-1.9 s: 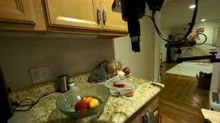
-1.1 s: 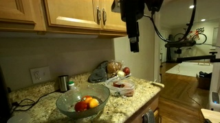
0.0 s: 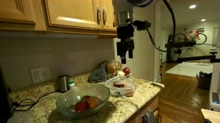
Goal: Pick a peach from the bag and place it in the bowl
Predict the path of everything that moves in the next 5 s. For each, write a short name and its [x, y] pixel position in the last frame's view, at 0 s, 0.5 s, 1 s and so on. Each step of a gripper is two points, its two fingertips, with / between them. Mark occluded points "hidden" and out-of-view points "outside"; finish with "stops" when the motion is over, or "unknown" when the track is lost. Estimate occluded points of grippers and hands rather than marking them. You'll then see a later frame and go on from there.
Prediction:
gripper: [130, 58]/[124, 63] [129, 60]/[121, 65] [128, 60]/[120, 66] [127, 64]/[120, 70] [127, 69]/[119, 75] [129, 72]/[121, 78] [128, 75]/[119, 80] [126, 78]/[117, 82] [124, 81]/[118, 84] [122, 82]/[121, 83] [121, 84]/[121, 84]

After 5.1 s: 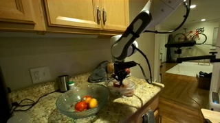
gripper: [121, 84]/[121, 84] [121, 85]/[121, 85] [121, 84]/[121, 84] [121, 85]/[121, 85] [125, 84]/[125, 84] [128, 83]/[128, 84] [129, 84]/[129, 84] [130, 84]/[130, 84] [131, 84]/[131, 84] [131, 84]/[131, 84] [133, 82]/[133, 82]

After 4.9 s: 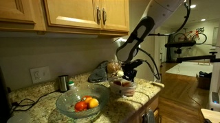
gripper: [133, 83]/[133, 83] [134, 81]/[134, 81] [132, 81]/[132, 81] [130, 81]/[130, 81] [127, 81]/[127, 81] [124, 82]/[124, 82] [126, 84]/[126, 84] [127, 85]/[127, 85] stops

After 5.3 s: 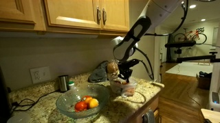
gripper: [128, 82]/[128, 82] [129, 83]/[129, 83] [132, 84]/[132, 84] [135, 83]/[135, 83] [134, 83]/[134, 83] [132, 83]/[132, 83] [132, 83]/[132, 83] [130, 82]/[130, 82] [131, 82]/[130, 82] [133, 80]/[128, 83] [134, 78]/[126, 83]

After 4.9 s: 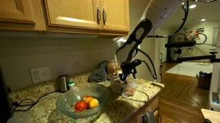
gripper: [134, 78]/[127, 83] [134, 78]/[126, 83] [134, 78]/[126, 83] [133, 77]/[124, 82] [131, 77]/[123, 83] [129, 78]/[120, 83] [129, 79]/[120, 84] [126, 79]/[117, 83] [123, 80]/[114, 84] [122, 83]/[118, 85] [121, 83]/[121, 84]

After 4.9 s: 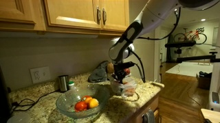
gripper: [122, 83]/[120, 84] [123, 84]/[122, 84] [124, 84]/[124, 84] [127, 83]/[127, 83] [129, 83]/[129, 83] [129, 83]/[129, 83] [130, 83]/[130, 83] [132, 83]/[132, 83] [134, 82]/[131, 84] [136, 80]/[129, 85] [137, 80]/[128, 85]

